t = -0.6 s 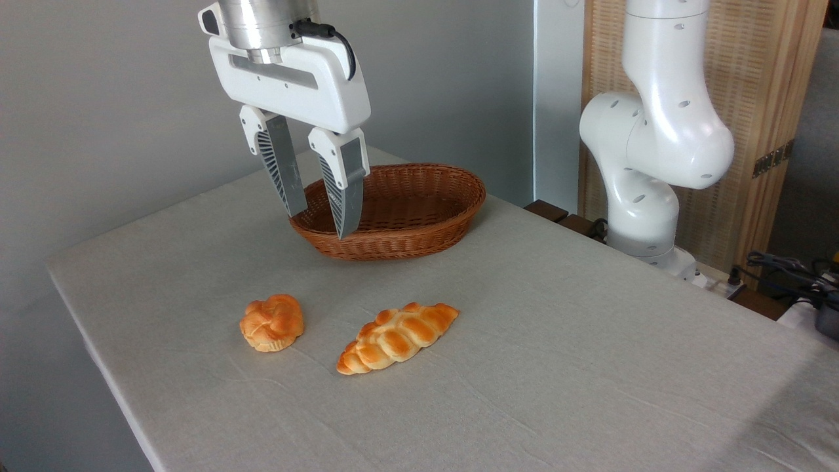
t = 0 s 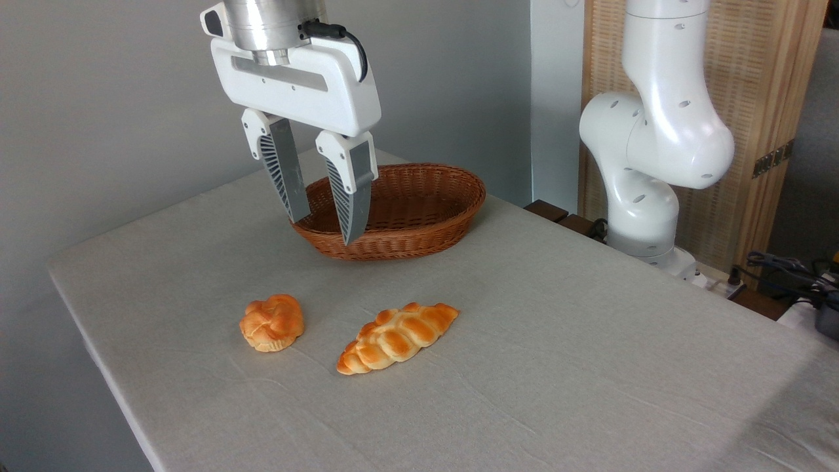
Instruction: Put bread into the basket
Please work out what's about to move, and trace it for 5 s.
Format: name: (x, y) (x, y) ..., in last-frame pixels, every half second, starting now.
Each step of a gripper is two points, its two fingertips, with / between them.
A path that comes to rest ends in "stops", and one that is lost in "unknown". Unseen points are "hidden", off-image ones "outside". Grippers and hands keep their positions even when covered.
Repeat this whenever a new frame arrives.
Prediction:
round bread roll: (271, 323) (268, 321) (265, 319) (262, 317) (254, 303) (286, 203) (336, 183) (372, 210) stops
robot gripper: (300, 219)/(354, 241) (287, 252)/(329, 274) (273, 285)/(303, 306) (260, 319)/(278, 338) (254, 300)/(267, 316) (282, 201)/(302, 214) (323, 173)/(340, 187) (333, 184)/(357, 205) (298, 179)/(328, 204) (267, 193)/(311, 219) (290, 198)/(334, 223)

